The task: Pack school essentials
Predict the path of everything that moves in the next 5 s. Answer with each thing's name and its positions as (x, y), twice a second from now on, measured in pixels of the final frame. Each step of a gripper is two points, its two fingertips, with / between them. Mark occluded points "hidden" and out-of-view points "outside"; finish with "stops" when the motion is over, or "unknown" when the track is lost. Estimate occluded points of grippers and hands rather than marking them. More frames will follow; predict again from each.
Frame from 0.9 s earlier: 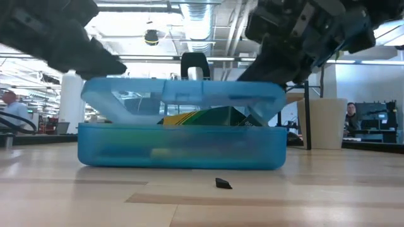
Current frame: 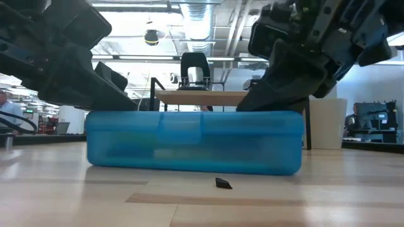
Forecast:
robot's left gripper: (136, 119)/(134, 119) (139, 41)/(137, 40) outside outside (91, 16)/(89, 15) (90, 43)/(89, 42) stops
robot's right gripper: (246, 147)/(246, 148) (248, 67)/(248, 69) outside (294, 5)/(293, 6) (302, 37)/(302, 37) (306, 72)/(306, 72) (311, 92)/(310, 92) (309, 90)/(308, 91) (310, 96)/(309, 96) stops

